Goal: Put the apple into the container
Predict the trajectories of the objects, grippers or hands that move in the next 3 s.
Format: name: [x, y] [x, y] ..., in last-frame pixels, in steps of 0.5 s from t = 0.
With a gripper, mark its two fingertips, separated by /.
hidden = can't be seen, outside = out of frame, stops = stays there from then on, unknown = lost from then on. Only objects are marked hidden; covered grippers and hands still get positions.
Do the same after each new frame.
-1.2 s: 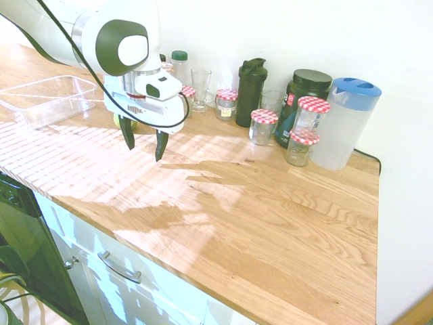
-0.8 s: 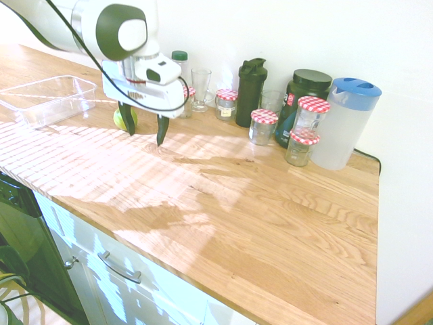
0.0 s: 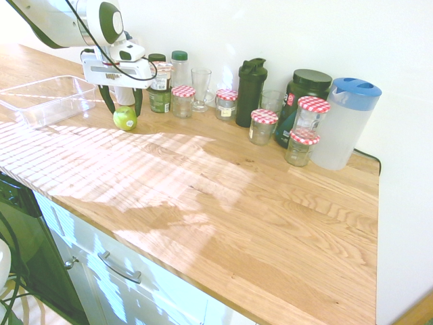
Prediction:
green apple: [125, 118] [125, 118] [124, 110] [88, 101] [47, 90] [53, 100] [53, 100]
robot gripper: [114, 114]/[137, 116] [114, 122]/[137, 123] [114, 115]/[135, 118] [78, 106]/[100, 108] [36, 95]/[60, 97] [43, 101]/[67, 102] [68, 68]/[94, 72]

